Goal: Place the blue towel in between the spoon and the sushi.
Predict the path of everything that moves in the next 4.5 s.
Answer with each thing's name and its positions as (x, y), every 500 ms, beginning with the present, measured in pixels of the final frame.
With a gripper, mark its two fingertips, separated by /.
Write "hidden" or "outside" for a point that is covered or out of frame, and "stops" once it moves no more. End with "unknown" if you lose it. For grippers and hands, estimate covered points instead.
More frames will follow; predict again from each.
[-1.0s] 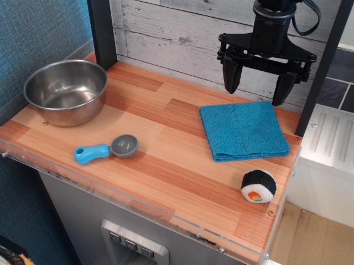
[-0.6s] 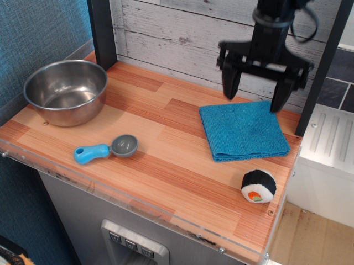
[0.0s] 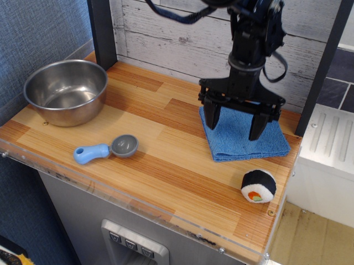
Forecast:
blue towel: (243, 131) (243, 131) (240, 135) (215, 149) (200, 159) (193, 171) (189, 179) stops
toy sushi roll: (258, 186) (258, 186) (258, 186) (258, 186) (258, 186) (261, 190) stops
black robot gripper: (212, 129)/(252, 140) (214, 136)/(252, 147) (210, 142)/(248, 153) (184, 157)/(224, 166) (169, 168)/(211, 177) (160, 183)/(204, 191) (153, 191)/(199, 199) (153, 176)/(201, 184) (154, 146)/(207, 151) (155, 136)/(210, 139)

